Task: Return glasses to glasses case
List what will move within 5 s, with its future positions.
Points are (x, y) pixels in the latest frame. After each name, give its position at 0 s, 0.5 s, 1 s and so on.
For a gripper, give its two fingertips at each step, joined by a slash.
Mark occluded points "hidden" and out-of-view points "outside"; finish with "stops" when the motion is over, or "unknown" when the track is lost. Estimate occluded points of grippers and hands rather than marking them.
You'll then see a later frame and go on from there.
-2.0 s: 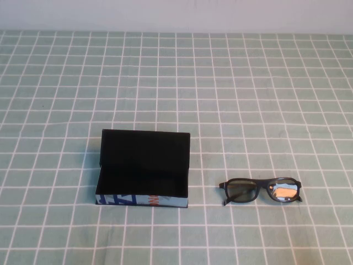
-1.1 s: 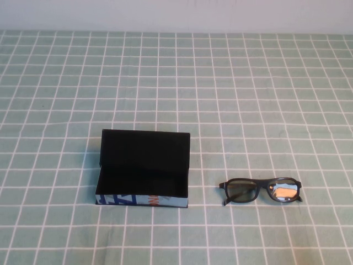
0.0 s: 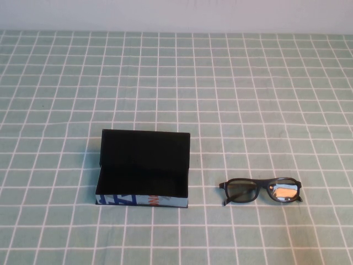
black glasses: (261, 190) (261, 190) (261, 190) (261, 190) (261, 190) (261, 190) (261, 190) (261, 190) (257, 179) (222, 157) (162, 168)
robot's left gripper: outside outside outside outside (22, 72)/(22, 72) (78, 109)/(78, 109) (80, 112)/(80, 112) (80, 112)/(80, 112) (80, 112)/(80, 112) (80, 113)/(80, 113) (80, 116)/(80, 116)
robot's right gripper: outside outside outside outside (332, 152)/(332, 152) (276, 174)/(281, 162) (268, 189)/(270, 174) (260, 192)/(262, 178) (262, 193)/(262, 191) (218, 146)/(219, 144) (154, 176)/(154, 173)

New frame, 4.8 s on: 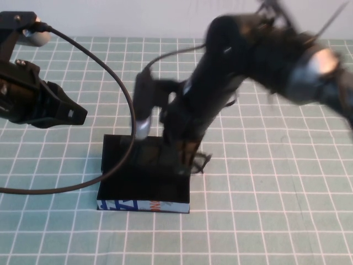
black glasses: (168, 156) (154, 184) (151, 182) (146, 178) (142, 180) (142, 188) (141, 185) (143, 184) (145, 187) stops
robot's left gripper: (80, 113)/(80, 113) (80, 117)/(80, 117) (80, 117)/(80, 117) (80, 116)/(80, 116) (80, 116)/(80, 116) (98, 162)/(98, 162) (50, 107)/(50, 107) (50, 119)/(50, 119) (64, 152)/(64, 152) (126, 231)/(126, 231) (132, 210)/(132, 210)
robot's right gripper: (164, 154)/(164, 151) (149, 178)/(149, 176) (146, 175)/(146, 172) (135, 165)/(136, 162) (138, 174)/(139, 169) (138, 139)/(140, 133) (105, 142)/(105, 142) (97, 173)/(97, 173) (102, 160)/(102, 160) (141, 98)/(141, 98) (167, 112)/(167, 112)

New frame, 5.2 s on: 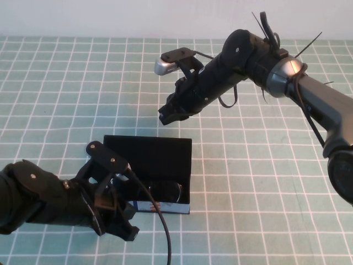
black and blue glasses case: (145, 174) (145, 175) (144, 174) (143, 177) (141, 182) (140, 187) stops
robot's left gripper: (131, 208)/(131, 208) (129, 205)/(129, 205) (128, 204)/(128, 204) (128, 204)/(128, 204) (126, 245)/(126, 245) (46, 157)/(46, 157) outside outside outside outside outside
robot's right gripper: (162, 116)/(162, 116) (150, 136)/(150, 136) (139, 139)/(139, 139) (147, 167)/(147, 167) (145, 162)/(145, 162) (135, 186)/(136, 186) (162, 120)/(162, 119) outside outside outside outside

